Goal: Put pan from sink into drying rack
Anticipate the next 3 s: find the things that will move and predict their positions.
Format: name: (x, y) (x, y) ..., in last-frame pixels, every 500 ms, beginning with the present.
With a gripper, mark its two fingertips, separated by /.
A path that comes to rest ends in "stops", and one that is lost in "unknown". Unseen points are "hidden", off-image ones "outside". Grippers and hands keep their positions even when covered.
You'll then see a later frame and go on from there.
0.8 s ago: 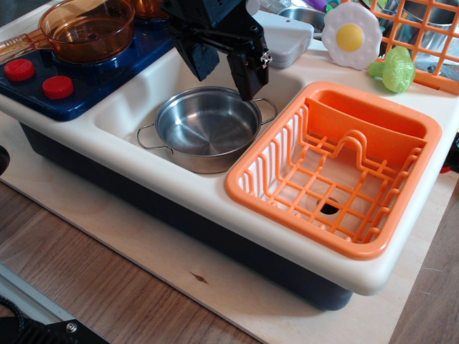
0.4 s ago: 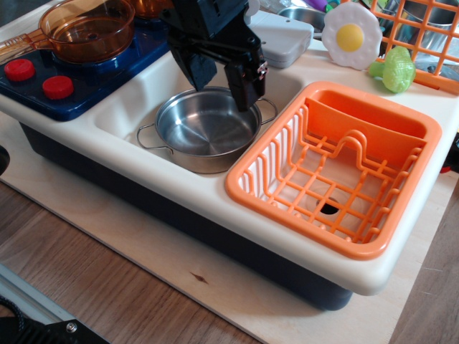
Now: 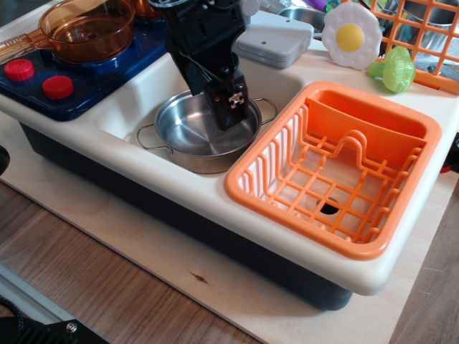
silver two-handled pan: (208, 130) (207, 129) (205, 126) (203, 123) (200, 120) (205, 83) (291, 115)
black robot gripper: (198, 96)/(227, 128) (193, 108)/(206, 137) (198, 121)/(208, 143) (202, 133)/(210, 149) (207, 146)/(212, 155) (230, 110)/(236, 118) (332, 150)/(340, 161)

